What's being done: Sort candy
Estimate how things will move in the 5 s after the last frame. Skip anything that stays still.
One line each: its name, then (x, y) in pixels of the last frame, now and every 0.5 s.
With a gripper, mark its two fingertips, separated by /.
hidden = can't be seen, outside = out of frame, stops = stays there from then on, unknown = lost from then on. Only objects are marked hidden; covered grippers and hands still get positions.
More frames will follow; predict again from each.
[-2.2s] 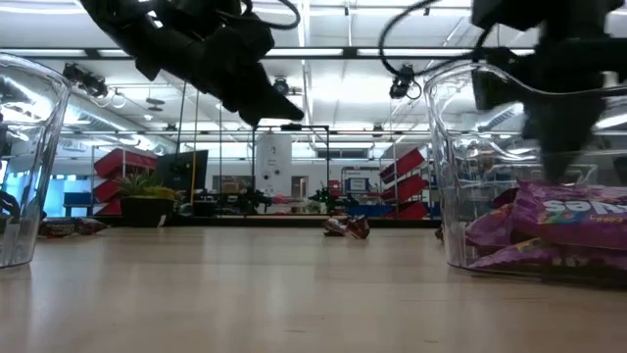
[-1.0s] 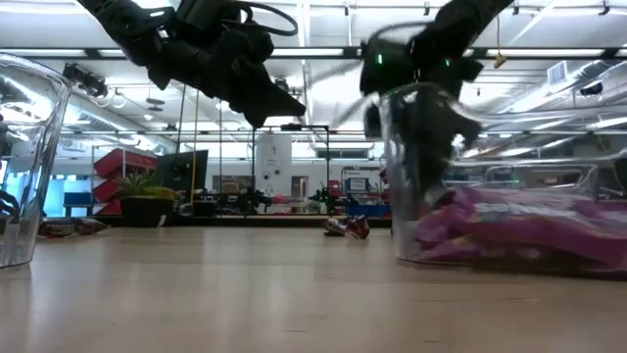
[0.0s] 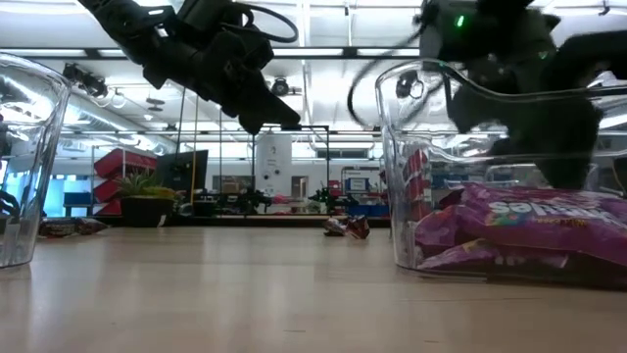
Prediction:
clear bin holding purple Skittles: (529, 174) (529, 174) (529, 174) (529, 174) (529, 174) (529, 174) (529, 174) (529, 173) (528, 167) (535, 147) (538, 164)
brown mini candy bar: (358, 227) (358, 227) (352, 227) (350, 227) (349, 227) (349, 227) (302, 229) (278, 227) stops
brown mini candy bar: (405, 230) (405, 230) (372, 230) (365, 230) stops
brown mini candy bar: hidden hidden (386, 227) (386, 227) (383, 228) (374, 228) (313, 228) (285, 227) stops
robot's left gripper: (298, 121)/(298, 121) (303, 119)/(303, 118) (302, 123)/(302, 123) (319, 135)/(319, 135) (390, 180)/(390, 180) (375, 232)/(375, 232) (323, 230)/(323, 230) (270, 181)/(270, 181) (267, 155)/(267, 155) stops
robot's right gripper: (577, 199)/(577, 199) (437, 207)/(437, 207) (405, 236)/(405, 236) (405, 137)/(405, 137) (435, 100)/(435, 100) (442, 104)/(442, 104) (463, 110)/(463, 110) (437, 100)/(434, 105) (404, 139)/(397, 149) (399, 143)/(398, 145) (414, 117)/(403, 133)

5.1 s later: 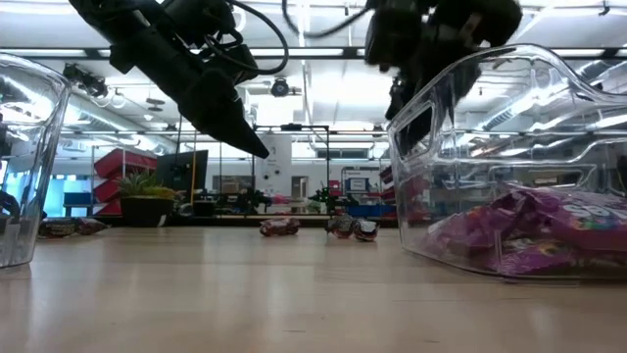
clear bin holding purple Skittles: (539, 169) (500, 181) (509, 183) (505, 184) (491, 187) (478, 190) (464, 192) (444, 196) (444, 196) (443, 196) (437, 197)
robot's left gripper: (266, 156)/(266, 156) (266, 156)/(266, 156) (261, 161)/(261, 161) (261, 161)/(261, 161) (261, 161)/(261, 161) (260, 162)/(260, 162) (257, 165)/(257, 165) (255, 166)/(255, 166) (252, 169)/(252, 169) stops
robot's right gripper: (412, 137)/(402, 149) (401, 179)/(401, 180) (462, 189)/(462, 189) (452, 178)/(458, 175) (411, 153)/(412, 154) (417, 183)/(417, 183) (418, 182)/(418, 182) (414, 161)/(414, 161) (428, 121)/(428, 121) (422, 157)/(422, 157) (422, 140)/(422, 140)

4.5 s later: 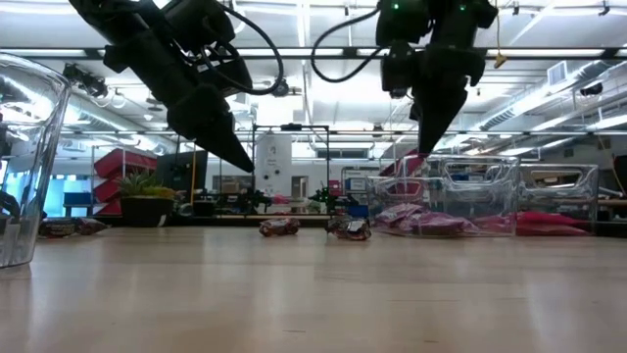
clear bin holding purple Skittles: (444, 196) (438, 197) (432, 198) stops
brown mini candy bar: (277, 227) (277, 227) (277, 227) (277, 227) (277, 227) (277, 227) (275, 228) (264, 225) (260, 210) (226, 145) hidden
robot's left gripper: (251, 170)/(251, 170) (251, 170)/(251, 170) (251, 170)/(251, 170) (249, 172)/(249, 172) (262, 163)/(262, 163) (263, 206)/(267, 202) (265, 219)/(276, 219) (269, 234)/(279, 235) (272, 222)/(273, 222) (253, 147)/(252, 146) (109, 114)/(106, 111)
robot's right gripper: (423, 156)/(423, 156) (419, 137)/(419, 137) (413, 162)/(413, 162) (411, 163)/(411, 163) (355, 119)/(356, 123) (385, 136)/(386, 138) (406, 129)/(412, 129) (409, 117)/(415, 118) (414, 137)/(419, 135) (411, 150)/(417, 149) (406, 146)/(412, 145)

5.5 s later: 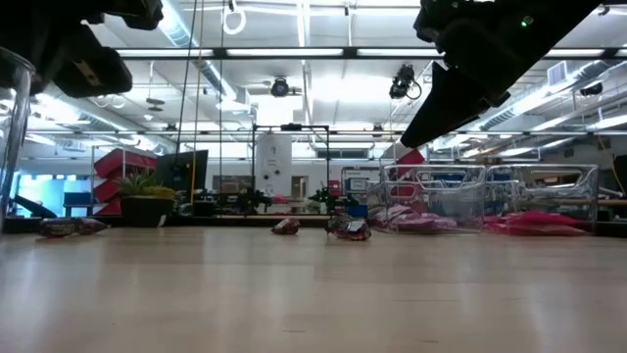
clear plastic bin: (4, 153) (20, 161) (86, 188) (103, 190) stops
brown mini candy bar: hidden (8, 149) (157, 182) (183, 218) (191, 226) (195, 226) stops
brown mini candy bar: (58, 227) (58, 227) (58, 227) (58, 227) (58, 227) (58, 227) (58, 227) (58, 227) (67, 215) (90, 183) (113, 151)
robot's left gripper: outside (4, 155)/outside (166, 179)/(166, 179) (180, 184)/(178, 183) (157, 173)/(146, 171) (121, 114)/(121, 113) (62, 153)/(62, 152) (59, 188)/(62, 189) (56, 220)/(62, 219) (55, 227)/(57, 227) (90, 190)/(91, 190)
robot's right gripper: (405, 145)/(411, 145) (405, 144)/(410, 144) (404, 144)/(410, 144) (399, 145)/(407, 146) (390, 142)/(399, 145) (380, 133)/(382, 133) stops

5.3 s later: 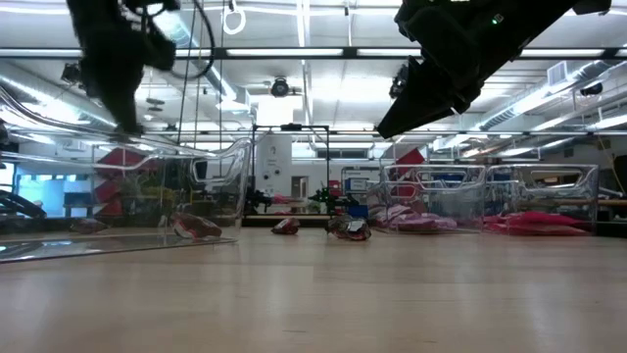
brown mini candy bar: (354, 230) (354, 230) (354, 230) (354, 230) (354, 230) (354, 230) (354, 230) (351, 230) (336, 230) (320, 230) (311, 230)
brown mini candy bar: (127, 132) (144, 157) (161, 182) (172, 202) (176, 215) (179, 225) stops
robot's left gripper: (130, 134)/(130, 134) (160, 110)/(159, 109) (165, 181)/(163, 181) (173, 188)/(167, 189) (175, 184)/(162, 187) (193, 97)/(193, 97) (205, 73)/(205, 73) (211, 65)/(211, 65) stops
robot's right gripper: (381, 134)/(384, 135) (381, 134)/(384, 135) (382, 135)/(385, 136) (383, 134)/(385, 135) (383, 134)/(385, 135) (375, 132)/(379, 133) (349, 151)/(358, 153) (346, 232)/(359, 226) (356, 230)/(357, 230) (329, 212)/(336, 212) (316, 238)/(330, 240)

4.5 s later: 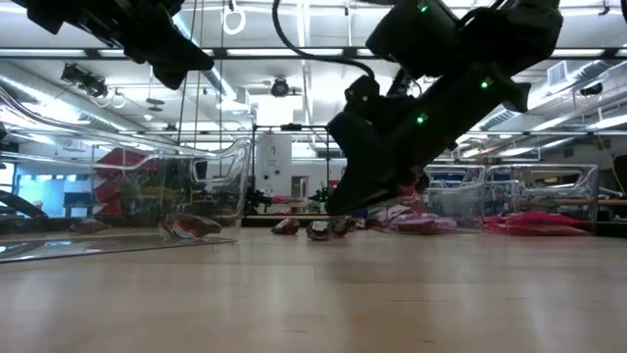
brown mini candy bar: (319, 230) (311, 230) (306, 230) (305, 230) (296, 221) (284, 132) (283, 104) (284, 98) (285, 97) (277, 93) (247, 83)
robot's left gripper: (211, 65)/(211, 65) (210, 65)/(210, 65) (209, 64)/(209, 64) (212, 74)/(212, 74) (215, 91)/(215, 91) (240, 85)/(234, 80) (273, 88)/(271, 66) (282, 105)/(282, 76) (282, 94)/(282, 85) (283, 80)/(283, 80) (237, 75)/(237, 75)
robot's right gripper: (329, 212)/(337, 213) (317, 238)/(330, 240) (318, 226)/(322, 226) (299, 232)/(322, 236) (303, 236)/(305, 236) (291, 139)/(291, 139) (295, 113)/(295, 113) (295, 111)/(295, 111) (295, 110)/(295, 110) (298, 109)/(303, 109) (310, 115)/(324, 112)

